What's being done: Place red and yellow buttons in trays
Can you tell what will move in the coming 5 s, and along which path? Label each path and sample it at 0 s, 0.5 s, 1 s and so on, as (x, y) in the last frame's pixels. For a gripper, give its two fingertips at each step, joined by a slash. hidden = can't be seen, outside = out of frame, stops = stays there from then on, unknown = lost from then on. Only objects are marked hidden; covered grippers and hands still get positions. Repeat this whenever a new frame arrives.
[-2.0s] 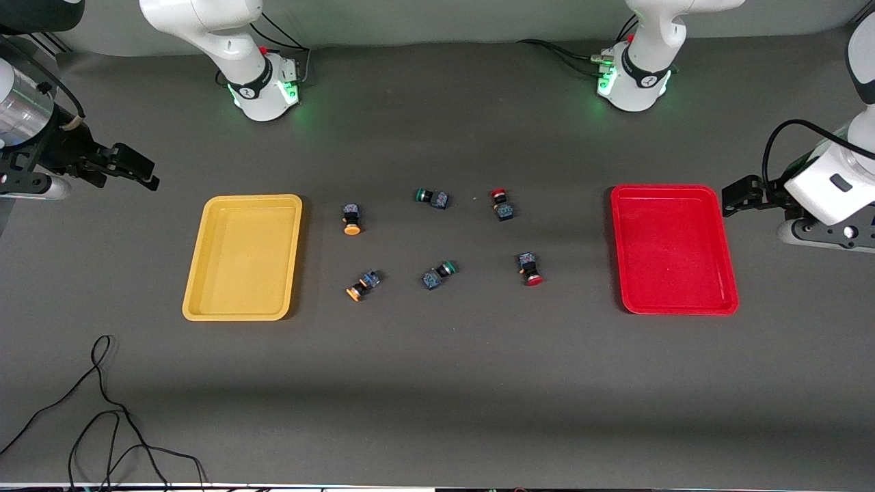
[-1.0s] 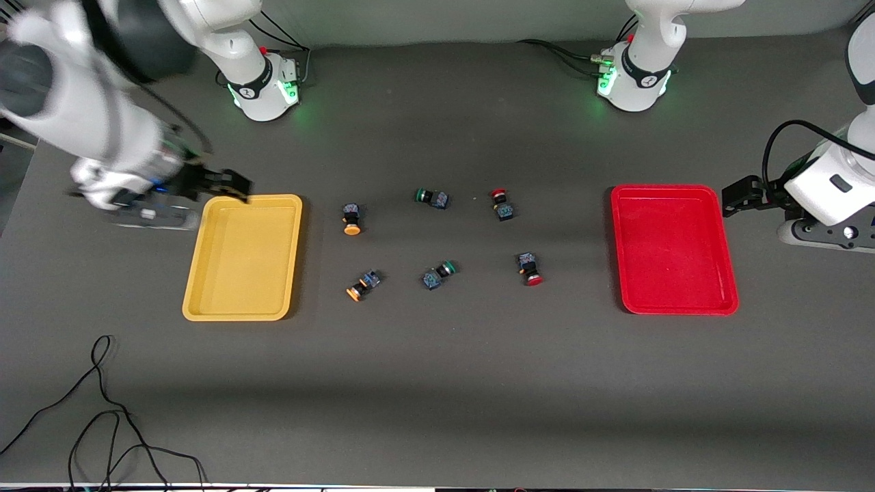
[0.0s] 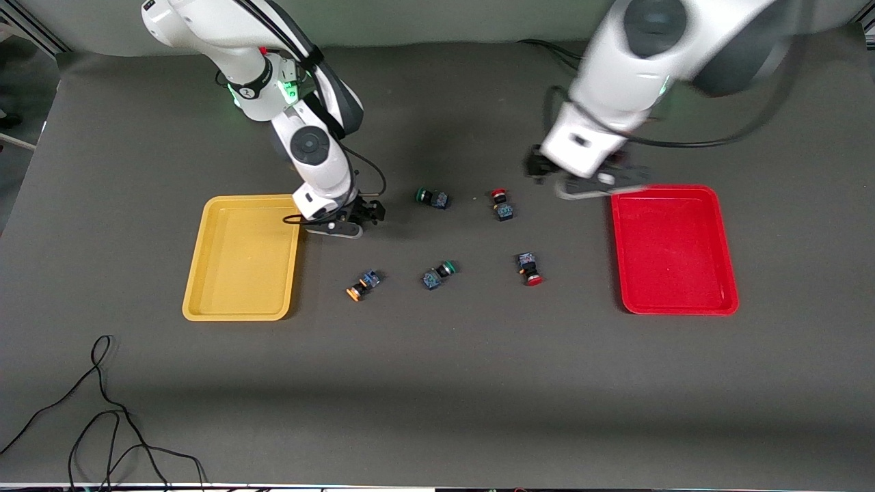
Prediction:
yellow push button: hidden hidden hidden hidden hidden (342, 226) (275, 227) (253, 231) (262, 234) (262, 235) hidden
red push button: (502, 205) (502, 205) hidden hidden hidden hidden (662, 227) (658, 237) (654, 244) stops
robot's left gripper: (544, 181)/(594, 174) (489, 187)/(527, 178) (493, 208)/(526, 199) (493, 225)/(517, 218) (500, 224)/(513, 220) (511, 233)/(526, 230) (610, 236)/(627, 236) (660, 258)/(676, 259) (650, 262)/(673, 264) (639, 274)/(682, 275) (534, 261)/(573, 256)
robot's right gripper: (339, 217)/(372, 222) (341, 220)/(373, 224) (334, 217)/(367, 221) (330, 214)/(364, 218) (338, 219)/(363, 224) (332, 225)/(347, 229) (234, 235)/(250, 240) (247, 231)/(259, 239) (228, 241)/(255, 260) (275, 278)/(303, 300) (355, 284)/(379, 308)

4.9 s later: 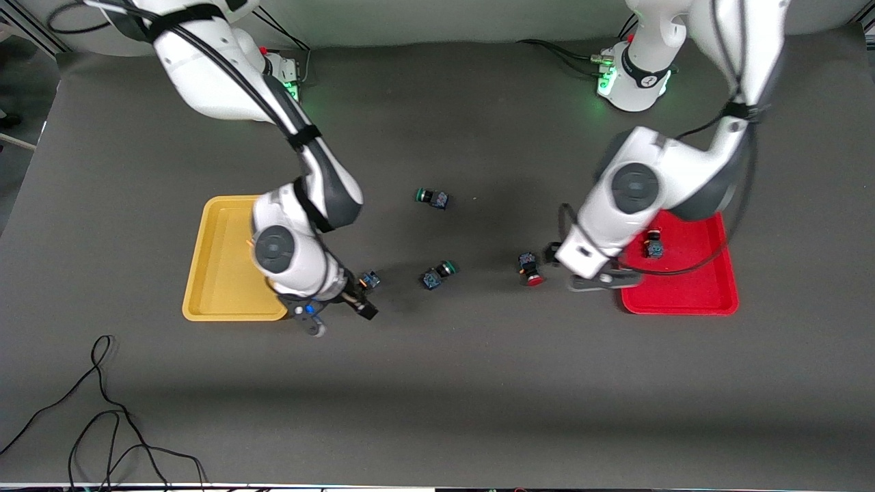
yellow push button: (362, 286) (362, 286) hidden hidden hidden (364, 277) (344, 278) (293, 277) (244, 280) stops
red push button: (528, 268) hidden hidden hidden hidden (707, 253) (691, 247) stops
robot's left gripper: (555, 263)/(596, 259) (507, 269)/(542, 260) (513, 268)/(529, 263) (532, 273)/(549, 270) (663, 250)/(683, 251) (697, 252)/(715, 255) (690, 243)/(725, 248) (745, 239)/(793, 244) (763, 207)/(818, 216) (725, 205)/(781, 215) (723, 207)/(780, 215)
robot's right gripper: (345, 285)/(370, 310) (356, 281)/(379, 306) (354, 272)/(378, 297) (357, 264)/(381, 288) (345, 249)/(370, 272) (347, 246)/(372, 267) (353, 255)/(365, 265) (291, 256)/(305, 266) (242, 264)/(255, 273) (211, 257)/(237, 276) (137, 217)/(176, 231)

